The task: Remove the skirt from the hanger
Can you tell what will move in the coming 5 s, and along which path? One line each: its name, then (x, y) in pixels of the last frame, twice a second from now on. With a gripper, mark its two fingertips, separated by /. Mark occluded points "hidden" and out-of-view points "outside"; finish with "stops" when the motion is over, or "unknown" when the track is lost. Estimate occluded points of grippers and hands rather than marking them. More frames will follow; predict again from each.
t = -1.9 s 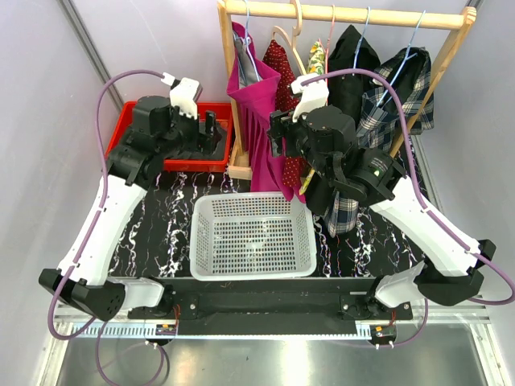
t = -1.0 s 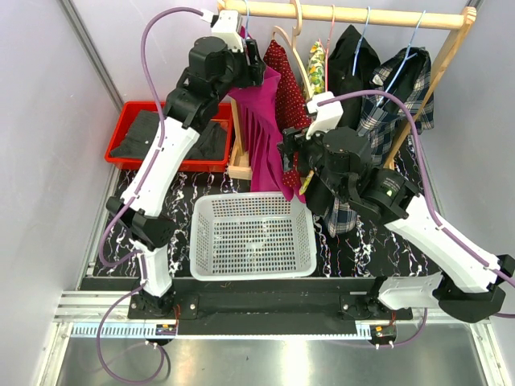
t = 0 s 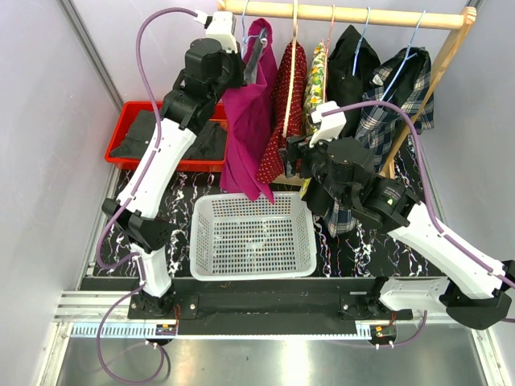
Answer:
magenta skirt: (249, 117) (225, 127) (207, 149) (198, 175) (188, 201) (184, 208) (183, 210) (194, 201) (218, 184) (234, 182) (266, 162)
light blue wire hanger: (245, 53) (217, 58) (202, 79) (201, 111) (200, 143) (199, 149) (198, 151) (200, 152) (188, 164) (158, 159) (142, 134)
red polka-dot skirt: (283, 116) (281, 114) (280, 110) (281, 106) (282, 102) (282, 103) (281, 107) (281, 113) (284, 114) (284, 111) (286, 107)
robot's left gripper: (243, 64)/(243, 64) (226, 57)/(226, 57) (194, 119)/(194, 119) (188, 142)/(188, 142) (187, 152)/(187, 152) (187, 155)/(187, 155) (186, 158)/(186, 158) (192, 159)/(192, 159) (207, 162)/(208, 162) (160, 145)/(160, 145) (121, 117)/(122, 117)
robot's right gripper: (280, 151)/(306, 143) (275, 155)/(300, 147) (268, 147)/(300, 135) (239, 136)/(269, 126) (250, 118)/(275, 117) (235, 111)/(254, 112) (244, 120)/(248, 120) (242, 93)/(242, 93) (217, 86)/(217, 86) (249, 98)/(249, 98) (303, 50)/(303, 50)

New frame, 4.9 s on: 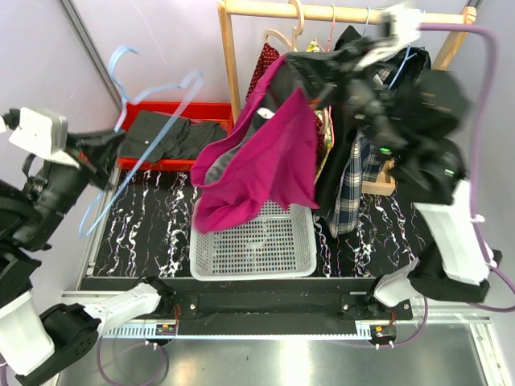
magenta skirt: (262, 154) (282, 187) (237, 201) (245, 234) (252, 248) (252, 250) (250, 250) (253, 250) stops
light blue wire hanger: (135, 138) (164, 121) (185, 114) (188, 112) (208, 96) (227, 76) (235, 67) (238, 62) stops
red polka-dot skirt: (286, 109) (284, 103) (284, 108) (283, 112) (282, 112) (282, 114) (284, 111) (285, 106) (288, 108) (290, 99) (291, 92)
beige wooden hanger: (296, 61) (296, 61) (295, 66) (288, 69) (286, 69) (289, 69) (293, 69) (296, 69) (298, 69) (298, 68) (293, 66)
robot's left gripper: (127, 128)/(127, 128) (157, 106)/(157, 106) (184, 104)/(184, 104) (186, 103)/(186, 103) (205, 87)/(205, 87) (230, 61)/(230, 61) (228, 56)/(229, 56) (216, 73)/(246, 76) (250, 49)/(287, 61) (292, 79)/(321, 88) (287, 78)/(288, 78)
robot's right gripper: (288, 54)/(288, 54) (269, 81)/(269, 81) (228, 113)/(228, 113) (236, 157)/(236, 157) (281, 206)/(281, 206) (277, 225)/(277, 225) (270, 214)/(270, 214) (258, 200)/(278, 190) (279, 181)/(303, 173) (290, 193)/(312, 186) (294, 193)/(316, 187)

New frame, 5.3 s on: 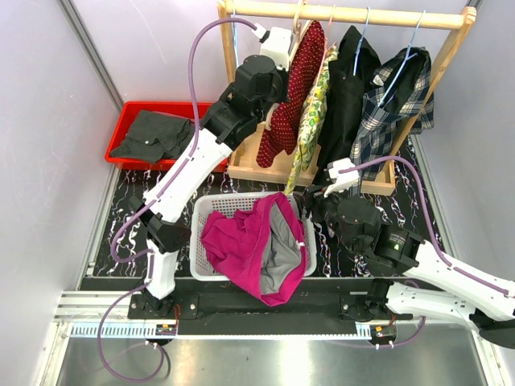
red polka-dot skirt: (291, 95) (262, 116) (254, 128) (256, 132) (259, 132) (275, 115) (323, 153) (270, 230) (264, 238) (264, 239) (261, 243)
beige wooden hanger: (288, 64) (262, 66) (253, 77) (257, 82) (259, 83) (264, 89) (257, 76) (263, 66) (261, 61) stops
robot's left gripper: (282, 76)/(284, 76) (251, 67)/(253, 67) (236, 78)/(238, 79) (243, 83)/(244, 83) (243, 83)/(245, 84) (251, 91)/(253, 92) (247, 80)/(249, 80) (255, 66)/(256, 67) (252, 63)/(253, 63) (252, 71)/(253, 71) (226, 72)/(261, 79)
robot's right gripper: (294, 193)/(315, 187) (274, 181)/(303, 170) (226, 167)/(255, 147) (217, 178)/(232, 164) (246, 160)/(246, 160) (328, 47)/(328, 47) (364, 82)/(364, 82) (247, 159)/(247, 159) (253, 173)/(253, 173) (268, 198)/(268, 198) (266, 220)/(266, 220)

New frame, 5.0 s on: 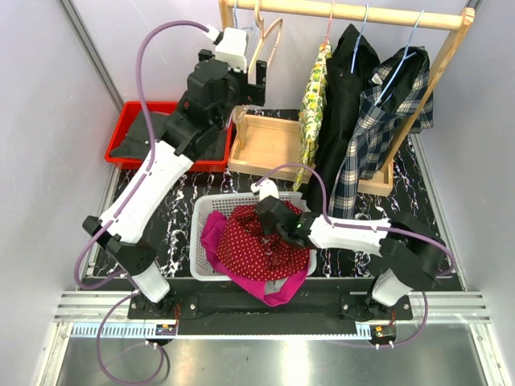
lemon-print skirt: (312, 111) (312, 111) (312, 110) (312, 109) (310, 108) (303, 110) (288, 112) (269, 109) (269, 111) (269, 112) (277, 110)
pink wire hanger: (324, 68) (324, 68) (324, 68) (323, 67) (323, 66) (316, 65) (298, 64) (275, 64) (275, 66) stops
robot's left gripper: (226, 72)/(261, 79) (232, 69)/(269, 80) (285, 77)/(319, 88) (309, 86)/(330, 94) (309, 94)/(323, 100) (307, 92)/(307, 92) (273, 67)/(274, 67) (258, 80)/(258, 80) (259, 82)/(259, 82) stops
robot's right gripper: (266, 220)/(266, 220) (243, 220)/(248, 217) (255, 210)/(281, 199) (269, 217)/(294, 205) (280, 204)/(308, 191) (298, 190)/(327, 179) (279, 187)/(311, 175) (249, 166)/(281, 152) (236, 166)/(267, 149) (244, 154)/(276, 138) (256, 141)/(270, 134)

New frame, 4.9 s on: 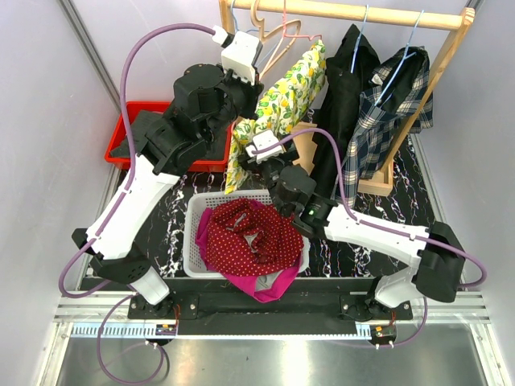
beige wooden hanger: (258, 61) (259, 61) (259, 61) (257, 61) (254, 61) (250, 59) (247, 58) (253, 57) (256, 60) (258, 61) (261, 63)
lemon-print skirt: (272, 111) (292, 106) (300, 117) (288, 156) (277, 190) (273, 200) (266, 211) (243, 221) (236, 232) stops
robot's left gripper: (261, 85)/(262, 85) (262, 90)/(263, 90) (261, 83)/(261, 83) (269, 83)/(269, 83) (263, 72)/(263, 72) (264, 85)/(265, 85) (245, 86)/(277, 96) (207, 80)/(245, 90) (215, 90)/(251, 104) (222, 89)/(257, 103) (222, 87)/(257, 101)
robot's right gripper: (251, 145)/(278, 133) (276, 115)/(276, 115) (425, 70)/(425, 70) (383, 98)/(383, 98) (306, 129)/(306, 129) (274, 150)/(274, 150) (254, 151)/(254, 151) (227, 167)/(227, 167) (258, 231)/(258, 231) (254, 236)/(278, 224) (276, 208)/(303, 195)

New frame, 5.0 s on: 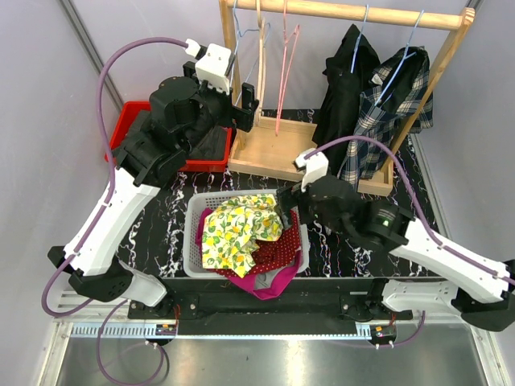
magenta skirt: (250, 247) (250, 247) (250, 244) (244, 238) (246, 238) (249, 239) (252, 240) stops
black skirt: (340, 117) (340, 117) (340, 117) (340, 117) (340, 117) (340, 117) (340, 117) (340, 117) (336, 112) (316, 116) (285, 121)
light blue wire hanger: (355, 60) (355, 60) (355, 60) (355, 60) (355, 60) (355, 60) (355, 60) (355, 60) (355, 60) (339, 62) (310, 61)
robot's left gripper: (222, 87)/(257, 101) (222, 86)/(257, 100) (222, 83)/(258, 97) (223, 83)/(258, 97) (223, 80)/(259, 93) (252, 60)/(287, 74) (311, 82)/(339, 95) (333, 96)/(357, 112) (331, 116)/(336, 119) (307, 112)/(307, 112) (271, 105)/(271, 105)
robot's right gripper: (276, 208)/(303, 195) (244, 210)/(244, 210) (256, 241)/(256, 241) (245, 231)/(245, 231) (277, 243)/(284, 241) (265, 193)/(284, 184) (297, 225)/(312, 217) (293, 228)/(309, 219) (362, 151)/(381, 141) (308, 119)/(341, 113) (331, 83)/(365, 85)

